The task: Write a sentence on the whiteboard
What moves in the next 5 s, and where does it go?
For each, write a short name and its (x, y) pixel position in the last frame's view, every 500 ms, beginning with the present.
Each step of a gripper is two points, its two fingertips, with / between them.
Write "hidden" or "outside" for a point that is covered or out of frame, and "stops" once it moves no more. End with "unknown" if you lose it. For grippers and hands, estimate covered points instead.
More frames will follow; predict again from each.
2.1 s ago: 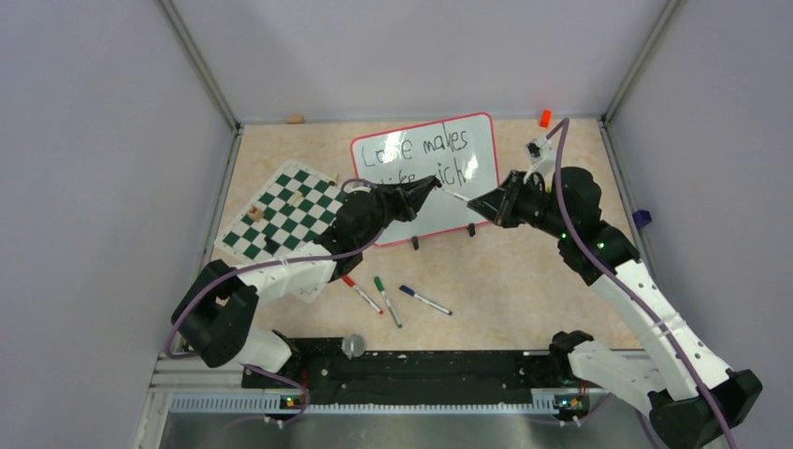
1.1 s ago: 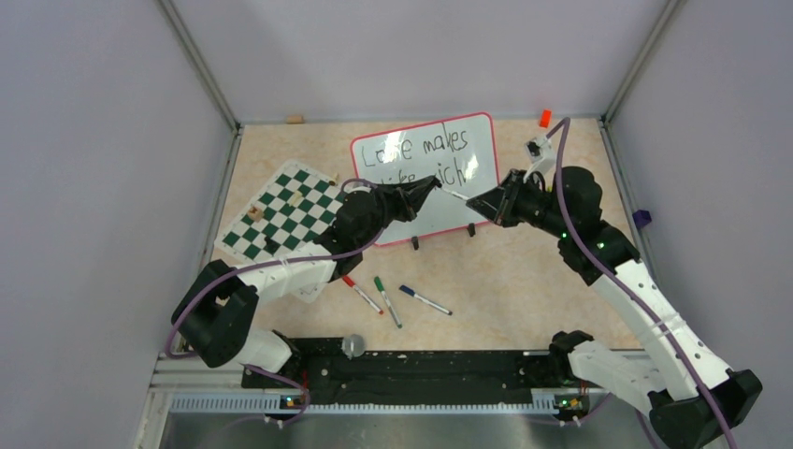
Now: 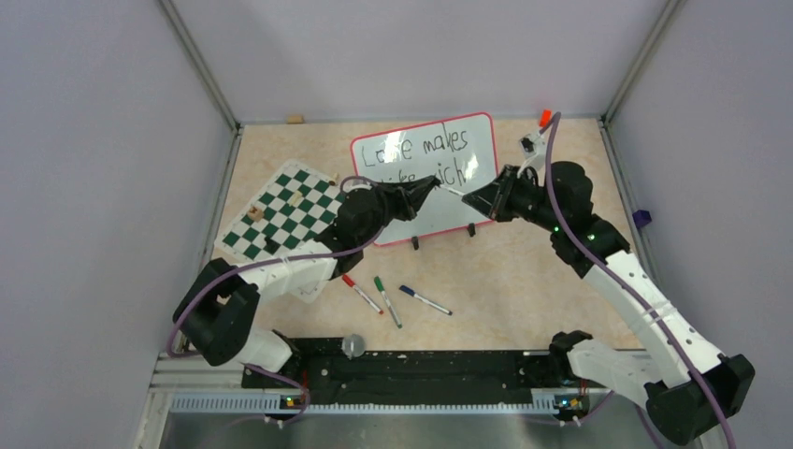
white marker with black tip: (462, 195) (467, 177) (473, 167) (480, 184) (479, 227) (467, 266) (454, 284) stops
black marker cap: (436, 181) (446, 161) (456, 148) (463, 168) (459, 216) (448, 256) (440, 268) stops
robot's left gripper: (433, 180)/(433, 180) (444, 157)/(444, 157) (456, 136)/(456, 136) (464, 179)/(467, 162) (403, 206)/(421, 184) (363, 214)/(391, 204) (335, 229)/(367, 222) (303, 235)/(338, 229) (276, 231)/(309, 225) (270, 220)/(302, 215) (273, 215)/(305, 211)
robot's right gripper: (467, 196)/(469, 196) (463, 172)/(465, 172) (471, 153)/(473, 153) (484, 178)/(486, 178) (480, 237)/(482, 237) (463, 256)/(465, 256) (457, 240)/(487, 245) (509, 229)/(546, 233) (534, 232)/(570, 238) (532, 214)/(568, 218) (532, 210)/(569, 215)

